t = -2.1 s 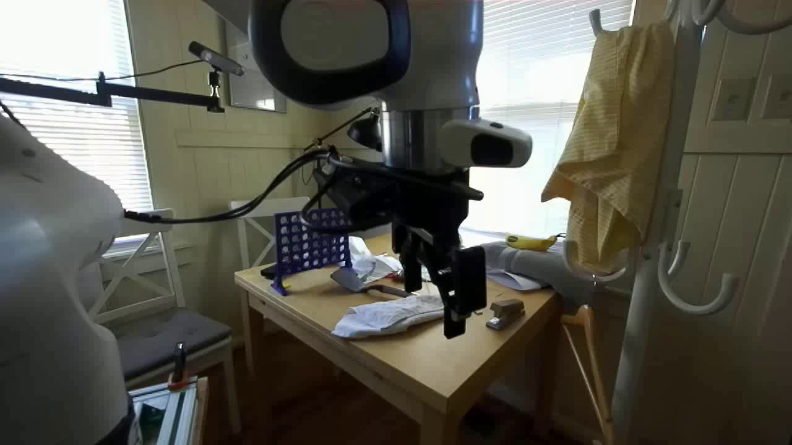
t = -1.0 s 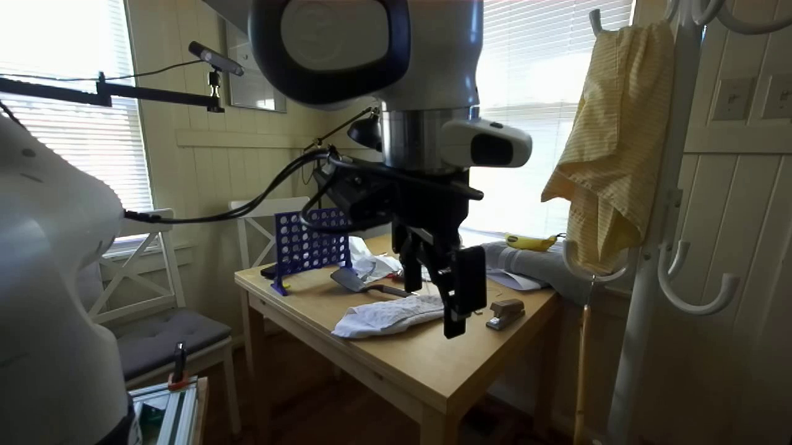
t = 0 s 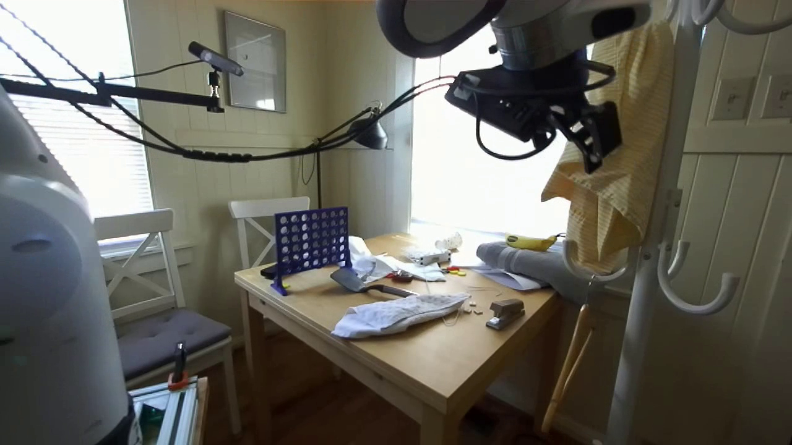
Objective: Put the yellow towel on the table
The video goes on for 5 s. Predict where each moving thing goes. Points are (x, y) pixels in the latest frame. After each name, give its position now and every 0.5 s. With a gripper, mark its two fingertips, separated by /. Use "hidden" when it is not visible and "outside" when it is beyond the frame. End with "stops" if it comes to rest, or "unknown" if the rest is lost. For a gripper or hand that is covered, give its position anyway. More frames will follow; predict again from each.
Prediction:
yellow towel: (611, 146) (611, 146) (611, 146) (611, 146) (611, 146) (611, 146) (611, 146) (611, 146) (611, 146) (611, 144) (608, 130)
gripper: (594, 171)/(545, 148) (582, 156)/(536, 136) (594, 132)/(543, 118) (609, 110)/(548, 103) (663, 120)/(596, 113) (679, 109)/(612, 99) (663, 125)/(601, 112) (633, 145)/(587, 133) (616, 141)/(598, 137) (614, 108)/(613, 108) outside

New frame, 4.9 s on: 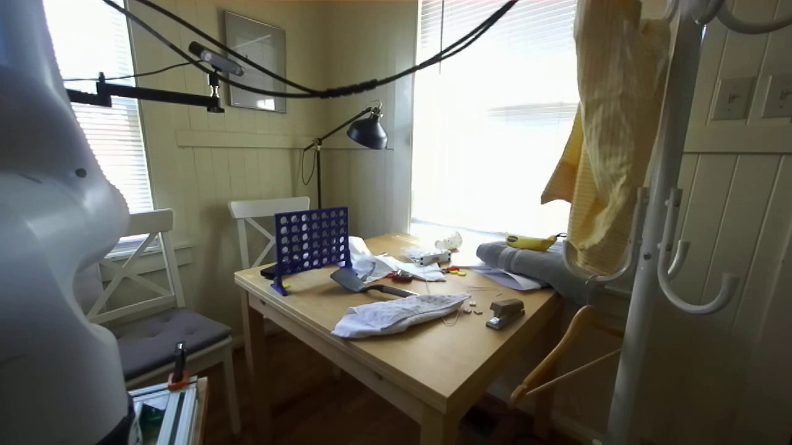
yellow towel: (610, 133) (592, 104) (582, 88) (575, 90) (556, 89) (523, 112) (513, 122) (516, 128) (511, 145) (475, 203) (449, 247)
gripper: outside outside outside outside outside outside outside outside outside (339, 45)/(339, 45) (337, 70)/(337, 70)

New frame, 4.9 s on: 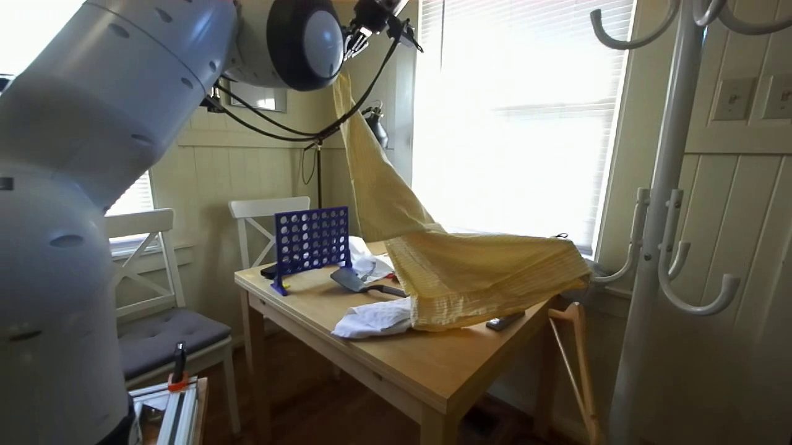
yellow towel: (448, 246) (453, 251) (460, 257) (459, 260) (465, 267) (469, 275) (471, 283) (473, 290) (478, 299) stops
wooden clothes hanger: (579, 361) (605, 366) (583, 361) (586, 366) (583, 368) (577, 367) (575, 365) (574, 363) (573, 359) stops
gripper: (335, 68)/(335, 68) (352, 72)/(352, 72) (362, 86)/(361, 86) (358, 94)/(358, 94) (380, 120)/(380, 120) (395, 138)/(395, 138) (398, 149)/(398, 149) (412, 193)/(411, 192) (435, 192)/(420, 187) (471, 159)/(435, 146) (484, 162)/(445, 147)

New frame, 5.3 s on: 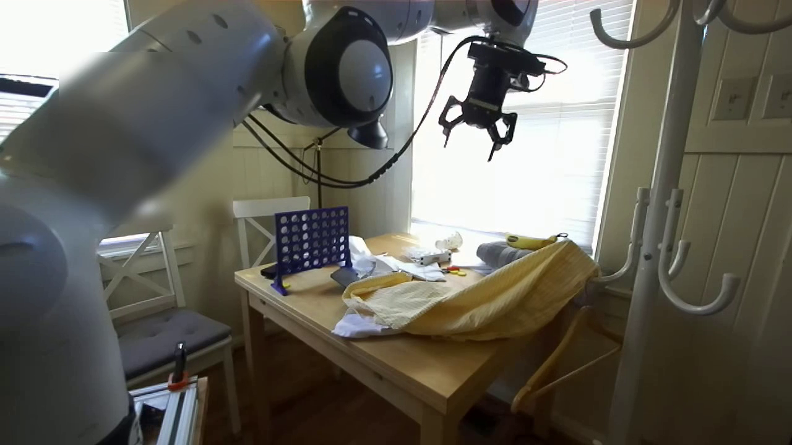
yellow towel: (479, 300) (479, 300) (479, 300) (479, 300) (479, 300) (479, 300) (480, 299) (482, 295) (485, 291) (483, 280) (469, 266)
white patterned cloth: (396, 315) (396, 315) (396, 315) (396, 315) (396, 315) (396, 315) (396, 315) (397, 316) (397, 317) (400, 321) (407, 328)
gripper: (488, 162)/(447, 150) (482, 178)/(442, 177) (487, 180)/(447, 186) (486, 180)/(446, 186) (489, 187)/(454, 192) (521, 222)/(494, 224) (546, 245)/(529, 244) (551, 257)/(544, 256) (545, 256)/(544, 255) (547, 210)/(547, 210) (488, 173)/(487, 173)

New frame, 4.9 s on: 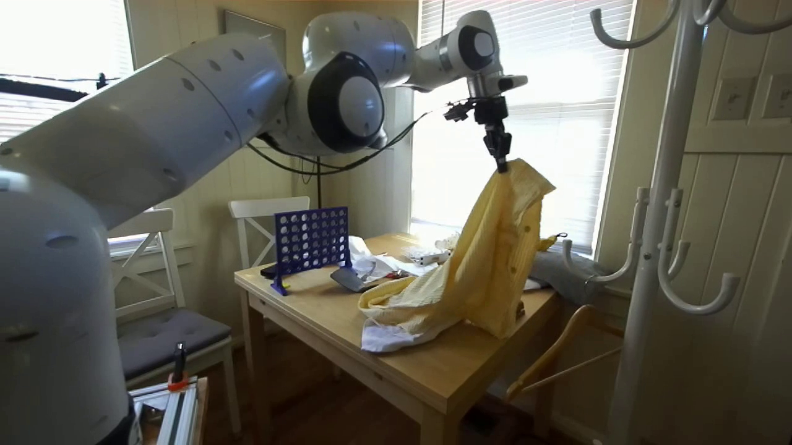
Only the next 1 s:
yellow towel: (475, 262) (451, 278) (441, 295)
gripper: (506, 172)/(506, 172) (457, 191)/(456, 190) (466, 202)/(452, 198)

